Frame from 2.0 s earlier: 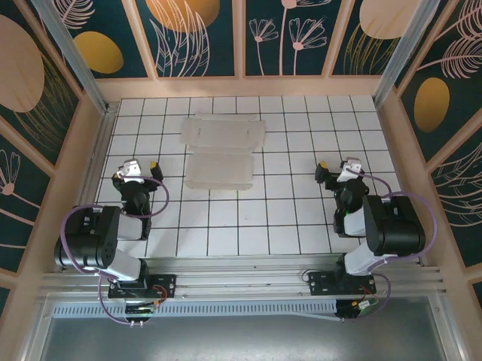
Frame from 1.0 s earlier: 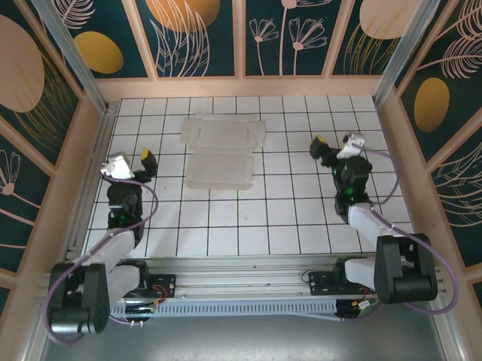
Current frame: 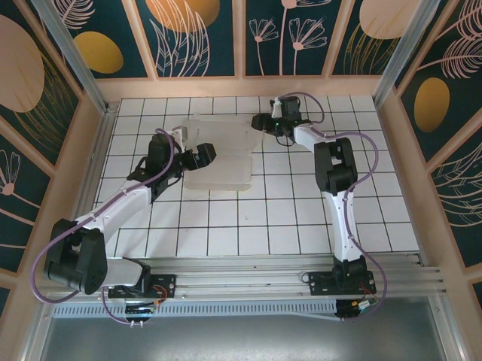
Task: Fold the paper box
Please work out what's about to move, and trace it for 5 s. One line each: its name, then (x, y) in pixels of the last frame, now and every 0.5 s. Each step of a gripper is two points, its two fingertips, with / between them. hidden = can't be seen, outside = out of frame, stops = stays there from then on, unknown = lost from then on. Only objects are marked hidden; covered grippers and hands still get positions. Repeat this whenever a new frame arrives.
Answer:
white and yellow paper box: (220, 151) (226, 154) (233, 157) (238, 164) (239, 165) (237, 163) (232, 157) (227, 152) (226, 152) (224, 156) (224, 156)
robot's left gripper: (192, 154)/(213, 149) (191, 153)/(212, 147) (180, 126)/(205, 127) (206, 107)/(222, 130) (214, 124)/(221, 135) (215, 132)/(218, 137) (211, 132)/(212, 133) (212, 131)/(212, 132) (212, 133)/(212, 134) (214, 126)/(216, 129) (197, 114)/(211, 120)
robot's right gripper: (253, 123)/(263, 127) (251, 128)/(256, 130) (259, 128)/(259, 128) (267, 128)/(268, 128) (266, 127)/(266, 127) (266, 126)/(266, 126) (269, 122)/(278, 120) (250, 110)/(255, 122) (232, 112)/(235, 122) (228, 120)/(229, 123) (229, 122)/(229, 122)

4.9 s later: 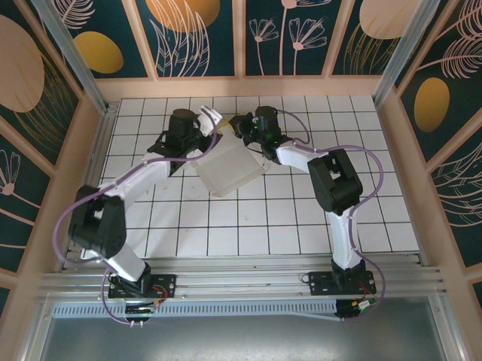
robot's left gripper: (206, 121)/(218, 131) (184, 133)/(194, 127) (188, 141)/(195, 135) (193, 139)/(199, 133) (195, 137)/(199, 133) (194, 137)/(199, 133) (194, 137)/(199, 133) (188, 148)/(196, 143) (193, 175)/(199, 170) (189, 169)/(196, 163) (197, 160)/(201, 157)
robot's right gripper: (229, 122)/(229, 122) (230, 122)/(230, 122) (232, 121)/(232, 121) (232, 122)/(232, 122) (231, 121)/(232, 125) (223, 125)/(226, 129) (220, 125)/(220, 126) stops

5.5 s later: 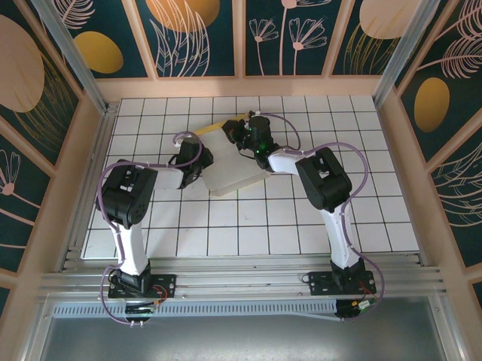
robot's left gripper: (204, 156)/(208, 154) (196, 154)/(204, 150) (157, 142)/(171, 139) (173, 146)/(183, 145) (182, 148)/(185, 148) (191, 150)/(192, 149) (187, 143)/(187, 143) (189, 141)/(189, 141) (192, 138)/(192, 138) stops
robot's right gripper: (222, 126)/(222, 126) (223, 126)/(223, 126) (223, 126)/(223, 126) (223, 126)/(223, 126) (223, 126)/(223, 126) (226, 127)/(226, 127) (233, 139)/(238, 144) (232, 127)/(245, 122) (225, 124)/(231, 121) (225, 130)/(231, 127) (233, 117)/(239, 117)

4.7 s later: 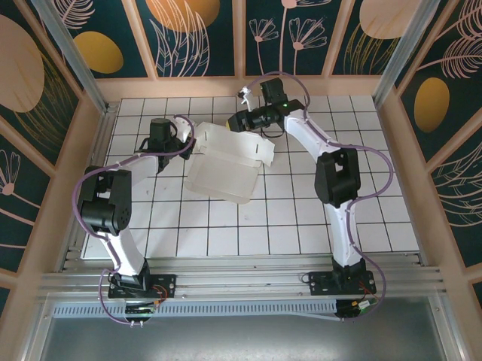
robot's left gripper: (193, 139)/(193, 139) (194, 139)/(194, 139) (194, 139)/(194, 139) (195, 140)/(195, 140) (197, 139)/(197, 139) (201, 137)/(201, 137) (202, 144)/(207, 145) (193, 148)/(204, 150) (160, 121)/(172, 121) (174, 121)/(182, 122) (189, 134)/(192, 135)
robot's right gripper: (227, 126)/(233, 124) (229, 121)/(235, 121) (227, 129)/(233, 128) (228, 131)/(233, 129) (227, 133)/(234, 131) (228, 133)/(233, 131) (226, 137)/(231, 135) stops

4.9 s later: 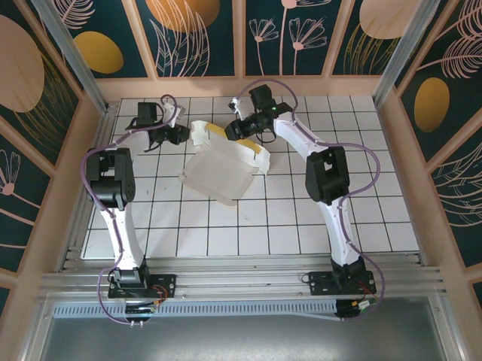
robot's left gripper: (187, 131)/(190, 132) (199, 142)/(202, 143) (202, 143)/(207, 145) (195, 138)/(205, 148) (163, 109)/(176, 117) (185, 118)/(196, 128) (197, 122)/(204, 133) (201, 124)/(208, 135) (205, 129)/(211, 140) (210, 126)/(216, 138) (219, 127)/(223, 135)

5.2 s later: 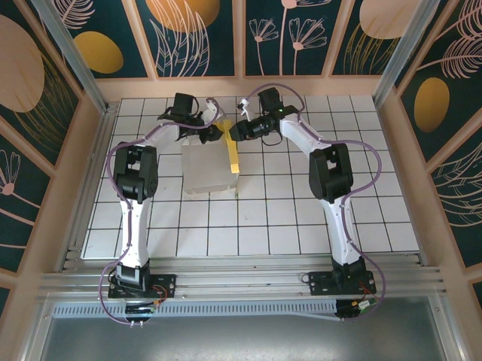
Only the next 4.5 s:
white and yellow paper box: (217, 157) (218, 159) (218, 161) (211, 171) (196, 183) (190, 187) (206, 183) (233, 175) (260, 167) (269, 166)
robot's left gripper: (222, 129)/(224, 133) (227, 127)/(231, 136) (227, 126)/(231, 136) (216, 133)/(224, 148) (206, 125)/(218, 141) (183, 123)/(198, 132) (177, 134)/(193, 139) (179, 129)/(195, 134) (193, 138)/(206, 147) (204, 134)/(213, 145)
robot's right gripper: (228, 138)/(233, 137) (229, 138)/(234, 137) (230, 137)/(234, 137) (228, 141)/(232, 140) (231, 148)/(237, 147) (233, 159)/(242, 157) (225, 177)/(233, 175) (242, 160)/(242, 160) (269, 127)/(269, 127) (267, 138)/(267, 138)

